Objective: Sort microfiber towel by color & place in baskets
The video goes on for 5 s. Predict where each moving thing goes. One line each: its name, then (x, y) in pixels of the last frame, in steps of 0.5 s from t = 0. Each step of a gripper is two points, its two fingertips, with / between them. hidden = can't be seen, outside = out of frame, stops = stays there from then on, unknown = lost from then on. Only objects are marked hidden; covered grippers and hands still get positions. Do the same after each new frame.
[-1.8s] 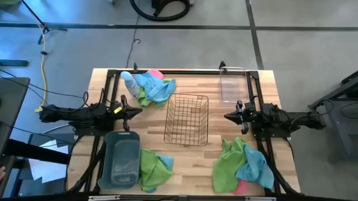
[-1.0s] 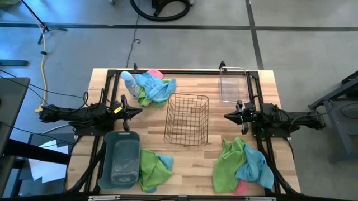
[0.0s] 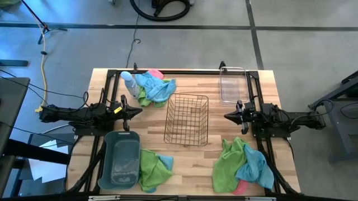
green microfiber towel: (229, 165) (229, 165) (229, 165) (229, 165) (229, 165) (229, 165) (229, 165) (229, 166) (229, 167) (228, 155) (236, 110)
robot's right gripper: (224, 116)/(224, 116) (224, 116)/(224, 116) (224, 116)/(224, 116) (224, 116)/(224, 116) (242, 103)/(241, 103) (238, 145)/(237, 140) (230, 163)/(232, 157) (229, 162)/(229, 154) (226, 160)/(226, 152) (225, 157)/(225, 157) (240, 96)/(240, 96)

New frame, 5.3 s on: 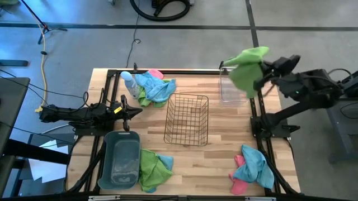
green microfiber towel: (247, 70) (236, 74) (248, 77) (234, 80) (232, 86) (232, 89) stops
robot's right gripper: (258, 61)/(258, 61) (243, 57)/(243, 57) (249, 60)/(249, 60) (238, 67)/(238, 67) (231, 86)/(231, 86) (229, 90)/(229, 90) (229, 96)/(229, 96) (228, 94)/(230, 90) (226, 84)/(229, 78) (221, 102)/(222, 97) (207, 109)/(206, 105)

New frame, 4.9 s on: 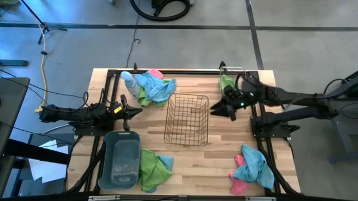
green microfiber towel: (153, 170) (153, 170) (153, 170) (153, 170) (153, 170) (153, 170) (153, 170) (153, 170) (155, 156) (165, 125) (175, 99)
robot's left gripper: (142, 110)/(142, 110) (142, 110)/(142, 110) (140, 107)/(140, 107) (144, 106)/(143, 110) (152, 145)/(149, 154) (156, 160)/(154, 169) (157, 163)/(156, 171) (156, 164)/(156, 166) (152, 154)/(152, 154) (165, 114)/(165, 114) (174, 84)/(174, 84)
robot's right gripper: (210, 113)/(210, 109) (198, 101)/(198, 95) (197, 96)/(197, 88) (200, 92)/(200, 84) (215, 93)/(215, 85) (216, 100)/(217, 92) (217, 103)/(218, 95) (217, 103)/(218, 95) (217, 103)/(217, 95) (217, 97)/(216, 88) (206, 92)/(207, 82)

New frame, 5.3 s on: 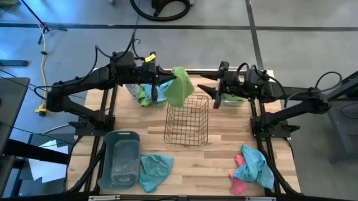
green microfiber towel: (179, 87) (188, 85) (185, 84) (184, 85) (196, 82) (219, 80) (231, 82) (233, 85) (233, 89) stops
robot's left gripper: (177, 76)/(177, 76) (188, 72)/(188, 72) (188, 71)/(188, 71) (188, 73)/(188, 73) (176, 65)/(178, 71) (157, 66)/(161, 74) stops
robot's right gripper: (198, 84)/(200, 75) (195, 83)/(198, 72) (185, 81)/(190, 70) (183, 80)/(185, 73) (193, 73)/(193, 72) (225, 73)/(225, 73) (233, 68)/(233, 68) (230, 81)/(230, 81) (229, 90)/(229, 90) (228, 87)/(233, 85) (227, 73)/(235, 69)

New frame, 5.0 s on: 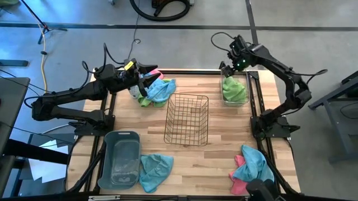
robot's left gripper: (158, 67)/(161, 73) (158, 67)/(161, 74) (158, 67)/(161, 74) (158, 67)/(161, 74) (158, 67)/(161, 74) (158, 72)/(161, 78) (160, 79)/(162, 86) (155, 109)/(152, 117) (155, 147)/(151, 157) (165, 156)/(164, 168) (164, 158)/(161, 169)
robot's right gripper: (227, 73)/(235, 69) (236, 85)/(236, 85) (231, 90)/(231, 90) (231, 89)/(231, 89) (229, 73)/(229, 73) (225, 78)/(225, 78) (213, 82)/(213, 81) (202, 91)/(205, 81) (202, 101)/(205, 90) (205, 114)/(205, 101) (206, 114)/(207, 102)

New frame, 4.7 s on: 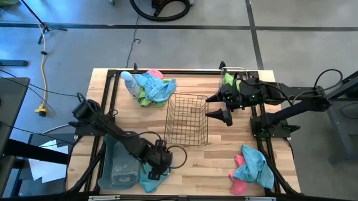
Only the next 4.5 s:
blue microfiber towel: (155, 171) (154, 172) (153, 171) (143, 162) (133, 153) (126, 156) (124, 161) (122, 165) stops
robot's left gripper: (166, 157)/(164, 169) (164, 157)/(161, 168) (161, 162)/(161, 164) (155, 153)/(155, 153) (136, 138)/(136, 138) (125, 147)/(125, 147) (126, 155)/(126, 155) (127, 157)/(126, 158) (126, 158)/(124, 166) (130, 156)/(127, 166)

